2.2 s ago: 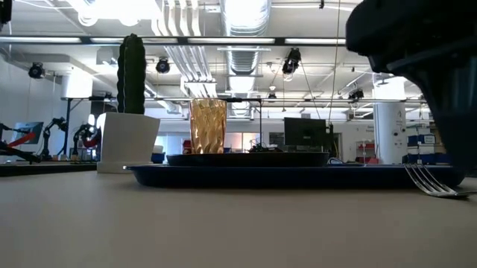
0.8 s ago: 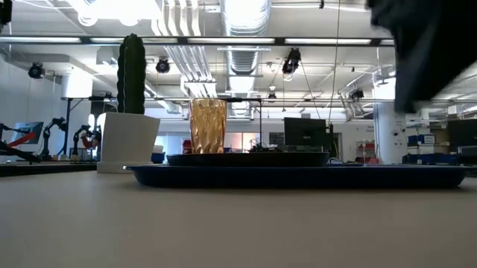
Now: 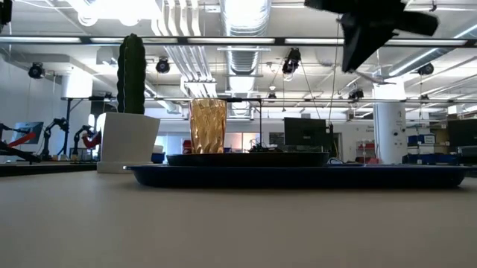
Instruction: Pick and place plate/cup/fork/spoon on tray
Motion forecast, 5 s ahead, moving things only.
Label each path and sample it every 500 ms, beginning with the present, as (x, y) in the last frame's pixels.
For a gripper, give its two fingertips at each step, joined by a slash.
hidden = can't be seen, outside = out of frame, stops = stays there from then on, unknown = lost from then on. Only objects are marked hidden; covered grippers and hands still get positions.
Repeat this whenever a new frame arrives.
silver fork: (358, 73) (351, 138) (344, 151) (339, 158) (340, 159) (341, 161) (343, 168) hidden hidden hidden hidden
robot's right gripper: (347, 70)/(347, 70) (345, 134)/(345, 134) (340, 157)/(340, 157) (337, 157)/(337, 157) (337, 157)/(337, 158) (336, 157)/(338, 158) (334, 156)/(336, 157) (355, 100)/(361, 102) (436, 50)/(454, 57) outside outside

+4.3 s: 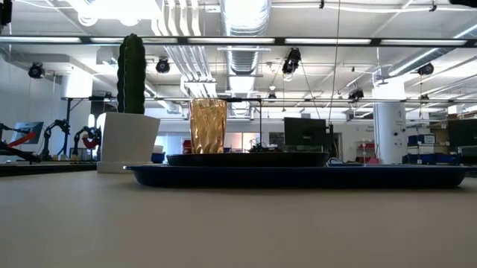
silver spoon: hidden hidden hidden hidden hidden (434, 43) (368, 66) (371, 130) (371, 169) (361, 167) (358, 167)
robot's right gripper: outside outside outside outside outside (450, 50)/(450, 50) (365, 66)/(365, 66) (376, 145)/(376, 145) (376, 171)/(376, 171) (353, 162)/(353, 162) (353, 164)/(353, 164)

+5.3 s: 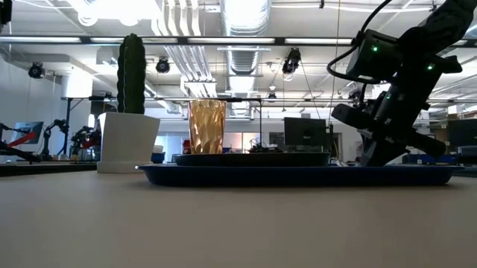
silver spoon: (359, 168) (359, 168) (356, 168) (351, 168) stops
robot's right gripper: (358, 166)/(358, 167) (358, 167)/(359, 167) (356, 165)/(360, 167) (323, 139)/(329, 142) (338, 126)/(343, 128) (310, 116)/(310, 116) (263, 142)/(263, 142) (261, 132)/(261, 132) (279, 150)/(279, 150) (275, 156)/(275, 156) (282, 162)/(282, 162)

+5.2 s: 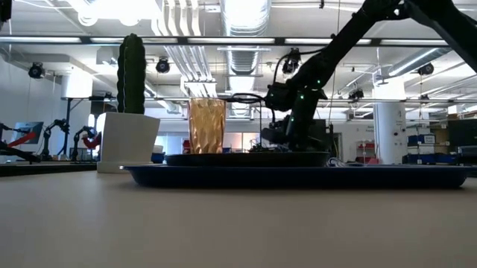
dark blue tray: (299, 176) (289, 180) (279, 183) (266, 186) (264, 187) (262, 187) (262, 187) (262, 187) (262, 187) (268, 187) (270, 187)
black plate: (247, 161) (227, 161) (208, 161) (194, 160) (192, 160) (192, 160) (192, 160) (192, 160) (192, 160) (199, 160) (201, 160)
gold faceted cup: (206, 132) (192, 128) (177, 125) (168, 123) (168, 122) (168, 122) (168, 122) (168, 122) (168, 122) (172, 122) (173, 122)
robot's left gripper: outside outside outside outside outside (48, 19)/(46, 14) outside (0, 138)/outside (50, 158)/(50, 158) (74, 160)/(74, 160) (88, 140)/(88, 140)
robot's right gripper: (286, 167)/(286, 167) (275, 169)/(276, 169) (267, 171)/(267, 171) (263, 171)/(263, 171) (265, 165)/(265, 165) (275, 80)/(275, 80) (269, 4)/(269, 4) (248, 3)/(248, 3) outside stops

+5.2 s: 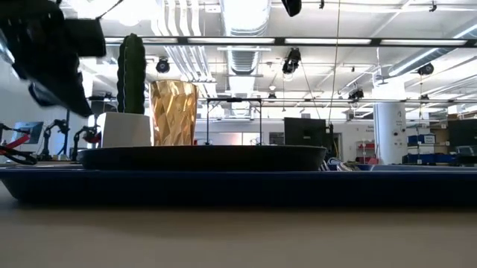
robot's left gripper: (88, 110)/(88, 110) outside outside outside outside outside outside (43, 6)/(43, 6) (101, 40)/(101, 40) (118, 59)/(118, 59) (118, 69)/(118, 69)
robot's right gripper: outside outside outside outside outside (390, 31)/(390, 31) (387, 32)/(387, 32) (387, 33)/(387, 33) (374, 45)/(374, 45) (368, 83)/(368, 83) (368, 90)/(368, 90)

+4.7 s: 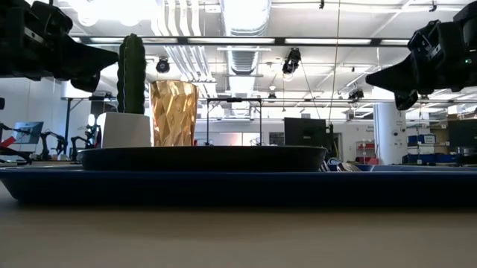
robot's left gripper: (117, 61)/(117, 61) (119, 73)/(119, 73) (115, 71)/(115, 71) (113, 65)/(113, 65) (115, 72)/(115, 72) (114, 65)/(114, 65) stops
robot's right gripper: (368, 82)/(368, 82) (368, 92)/(368, 93) stops

